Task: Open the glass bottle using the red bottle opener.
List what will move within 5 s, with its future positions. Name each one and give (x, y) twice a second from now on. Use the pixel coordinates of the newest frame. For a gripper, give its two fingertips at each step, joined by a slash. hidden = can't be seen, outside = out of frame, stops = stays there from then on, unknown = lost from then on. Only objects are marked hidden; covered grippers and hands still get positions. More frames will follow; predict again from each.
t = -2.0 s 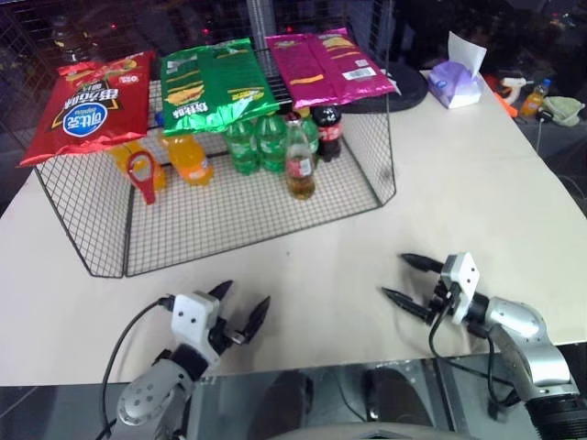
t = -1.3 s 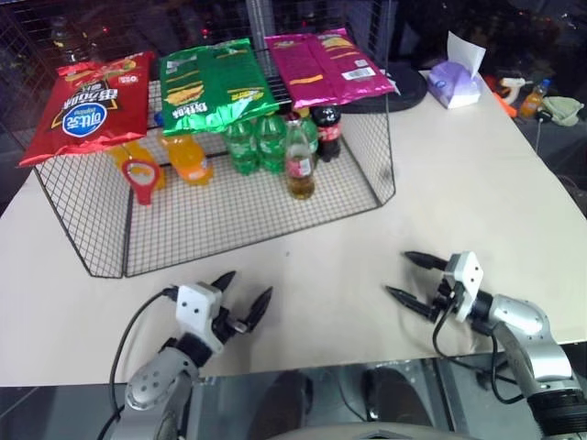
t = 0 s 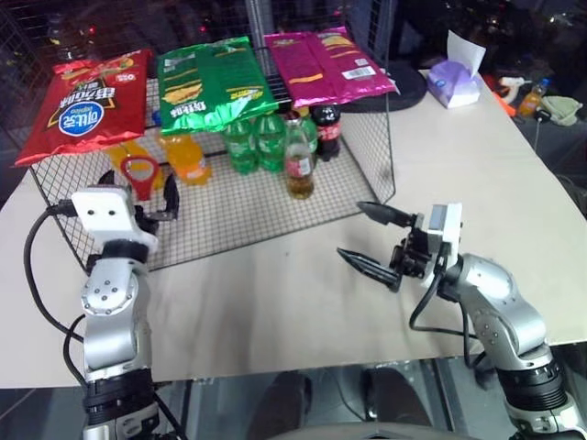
red bottle opener: (140, 175) (138, 174) (142, 172) (147, 169) (137, 170) (144, 174) (183, 186) (280, 207) (316, 223) (320, 229) (346, 200)
left gripper: (113, 170)/(172, 173) (120, 166)/(153, 165) (136, 165)/(145, 164) (141, 163)/(147, 162) (130, 165)/(136, 163) (139, 170)/(143, 167) (180, 181)/(184, 178) (279, 199)/(283, 198) (316, 215)/(320, 214) (322, 221)/(327, 221) (301, 197)/(319, 211)
right gripper: (356, 203)/(337, 248) (358, 203)/(337, 248) (359, 202)/(336, 247) (359, 205)/(335, 247) (359, 205)/(336, 246) (359, 206)/(335, 246) (356, 211)/(332, 250) (338, 232)/(319, 269) (326, 245)/(307, 278) (327, 254)/(318, 263) (349, 222)/(343, 228)

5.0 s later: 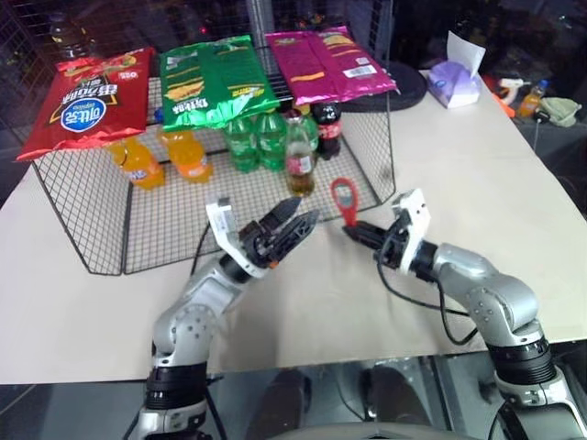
red bottle opener: (346, 200) (379, 174) (380, 174) (382, 173) (387, 167) (387, 164) (382, 161) (379, 162) (378, 163) (350, 173) (323, 182)
glass bottle with amber liquid: (299, 161) (299, 161) (299, 161) (298, 159) (302, 185) (295, 211) (293, 218) stops
metal bottle cap: (293, 116) (293, 116) (293, 116) (293, 113) (298, 141) (289, 170) (287, 180) stops
left gripper: (301, 197)/(319, 211) (274, 146)/(312, 169) (280, 137)/(316, 152) (286, 144)/(317, 152) (291, 168)/(321, 185) (285, 193)/(315, 211) (282, 192)/(321, 218) (278, 182)/(320, 207) (281, 189)/(320, 209) (281, 189)/(317, 206) (281, 189)/(313, 203)
right gripper: (349, 222)/(343, 228) (377, 196)/(370, 200) (378, 196)/(371, 201) (380, 195)/(372, 199) (384, 190)/(376, 194) (384, 187)/(376, 191) (380, 184)/(371, 188) (377, 185)/(369, 188) (376, 186)/(369, 190) (355, 190)/(347, 197) (334, 194)/(326, 204)

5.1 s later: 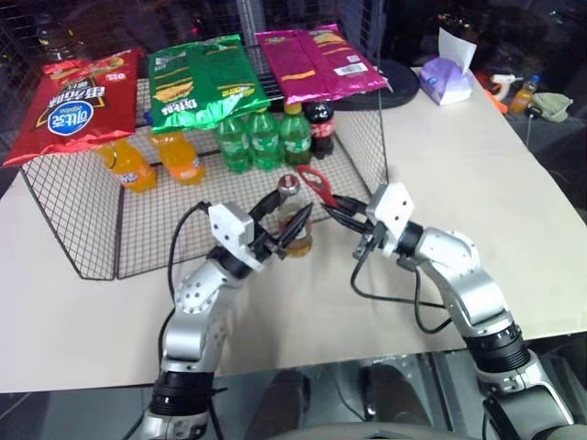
red bottle opener: (317, 184) (315, 184) (313, 181) (311, 181) (309, 182) (307, 183) (308, 181) (309, 179) (311, 171) (327, 152) (332, 173)
left gripper: (282, 189)/(313, 203) (286, 187)/(316, 201) (289, 186)/(317, 201) (289, 186)/(317, 201) (288, 188)/(318, 203) (288, 190)/(318, 203) (290, 190)/(319, 203) (291, 189)/(320, 203) (295, 188)/(323, 203) (298, 186)/(325, 201) (293, 190)/(332, 211)
right gripper: (329, 195)/(322, 205) (329, 191)/(323, 199) (328, 182)/(324, 191) (328, 177)/(327, 189) (327, 177)/(326, 190) (326, 175)/(326, 189) (327, 170)/(329, 184) (328, 165)/(331, 180) (333, 153)/(335, 169) (346, 146)/(345, 160) (343, 187)/(336, 194)

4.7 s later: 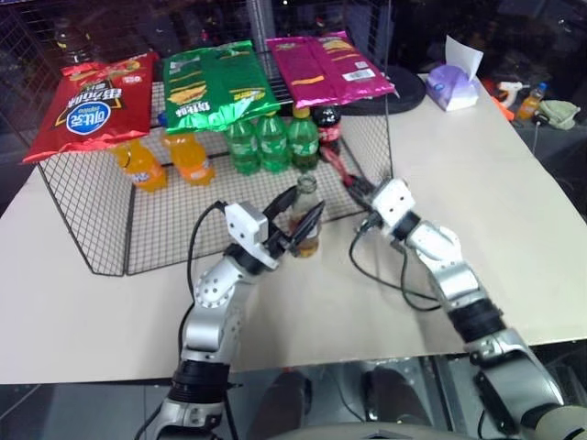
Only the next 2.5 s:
red bottle opener: (336, 164) (330, 179) (338, 204) (348, 214) (358, 224) (361, 227)
left gripper: (298, 185)/(325, 201) (289, 192)/(337, 218) (287, 200)/(329, 227) (275, 217)/(314, 245) (263, 234)/(299, 262) (246, 253)/(280, 281)
right gripper: (350, 175)/(344, 181) (338, 195)/(331, 202) (346, 221)/(338, 228) (369, 227)/(356, 242) (392, 232)/(373, 256) (414, 234)/(391, 260)

